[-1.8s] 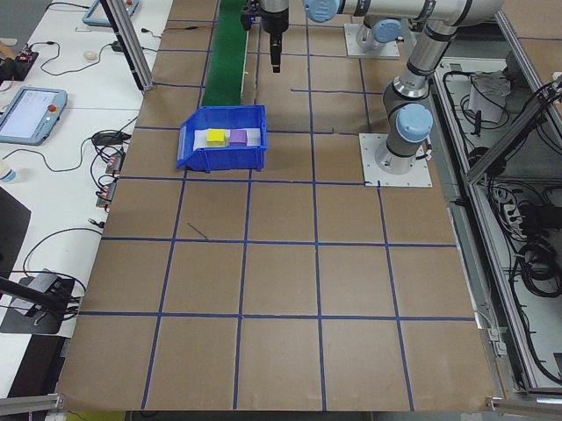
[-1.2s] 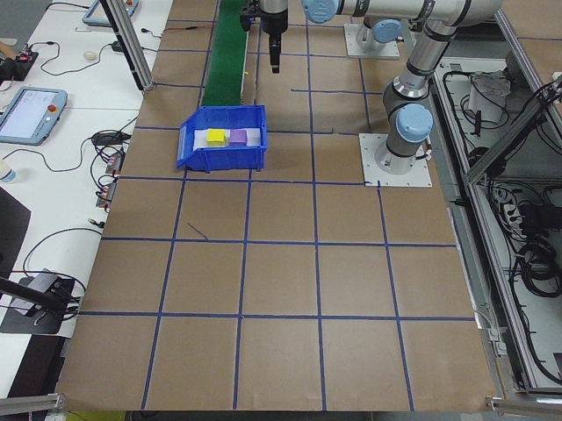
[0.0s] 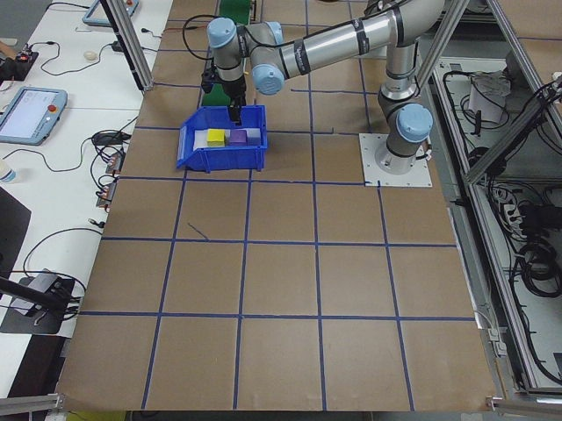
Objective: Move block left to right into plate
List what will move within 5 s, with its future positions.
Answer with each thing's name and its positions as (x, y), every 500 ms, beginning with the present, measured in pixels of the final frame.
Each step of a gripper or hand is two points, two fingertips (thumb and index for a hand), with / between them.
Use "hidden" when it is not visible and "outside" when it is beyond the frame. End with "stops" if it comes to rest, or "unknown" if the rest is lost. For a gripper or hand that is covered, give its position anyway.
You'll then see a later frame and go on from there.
purple block: (238, 138) (238, 138) (238, 138) (236, 136) (232, 122) (227, 92) (224, 85) (222, 85) (222, 86) (222, 86) (222, 81)
right gripper: (237, 125)/(237, 118) (232, 138)/(233, 130) (234, 142)/(235, 134) (233, 142)/(234, 134) (229, 128)/(230, 119) (226, 97)/(227, 89) (222, 89)/(223, 82) (219, 89)/(220, 82) (217, 89)/(218, 82) (214, 89)/(215, 82) (207, 118)/(208, 110)
human hand: (11, 57)/(16, 55) (11, 57)/(16, 55) (11, 57)/(16, 55) (13, 55)/(18, 54) (16, 52)/(22, 51) stops

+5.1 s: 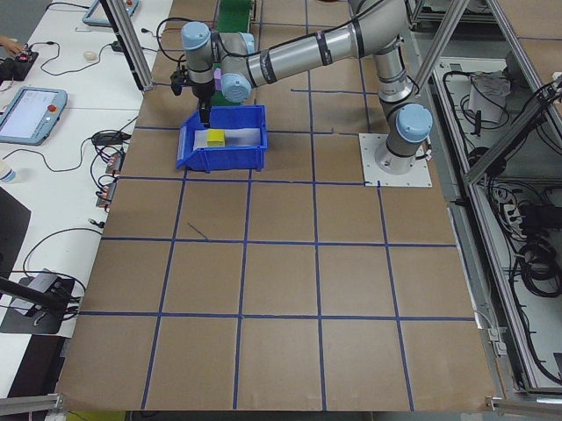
purple block: (222, 80) (223, 75) (224, 70) (224, 65) (226, 61) (227, 57) hidden hidden hidden hidden (229, 39)
yellow block: (216, 138) (216, 138) (216, 138) (218, 127) (221, 106) (224, 86) (227, 85) (227, 86) (226, 88) (226, 84) (227, 79)
right gripper: (205, 126)/(206, 118) (208, 134)/(209, 126) (211, 142)/(212, 133) (214, 134)/(215, 126) (218, 112)/(219, 104) (222, 89)/(223, 82) (225, 89)/(226, 82) (225, 88)/(226, 80) (225, 86)/(226, 78) (239, 84)/(240, 76) (260, 81)/(260, 75)
left gripper: (254, 21)/(254, 17) (250, 17)/(250, 13) (246, 13)/(246, 9) (241, 14)/(241, 9) (234, 19)/(235, 14) (227, 24)/(228, 18) (225, 29)/(226, 24) (225, 34)/(226, 28) (226, 38)/(226, 31) (225, 38)/(230, 34) (223, 38)/(234, 37)

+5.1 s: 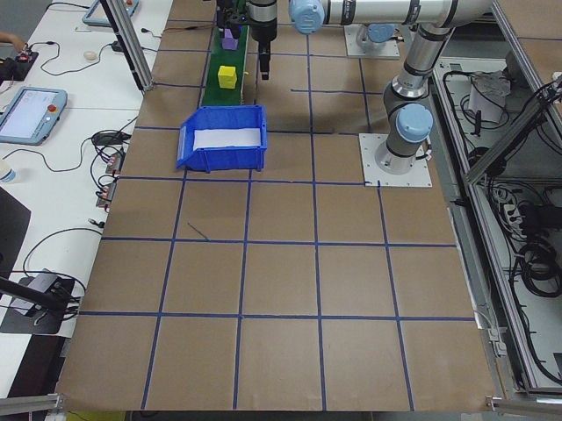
yellow block: (227, 77) (227, 72) (228, 66) (229, 61) (229, 56) (230, 52) (231, 47) (231, 43) (232, 38) (233, 34) (234, 29)
right gripper: (265, 80)/(265, 75) (271, 73)/(271, 68) stops

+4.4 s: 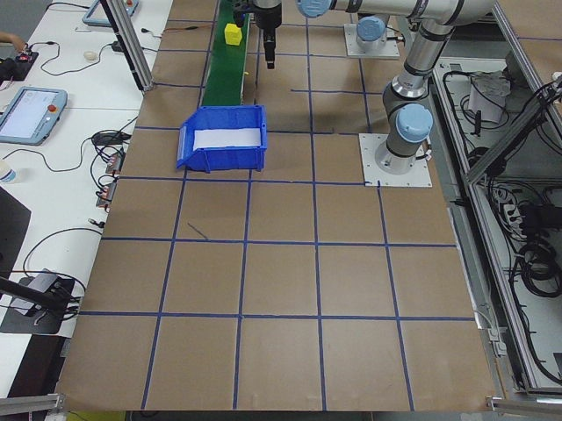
yellow block: (233, 34) (234, 30) (234, 25) (235, 23) (237, 21) hidden hidden hidden hidden hidden hidden

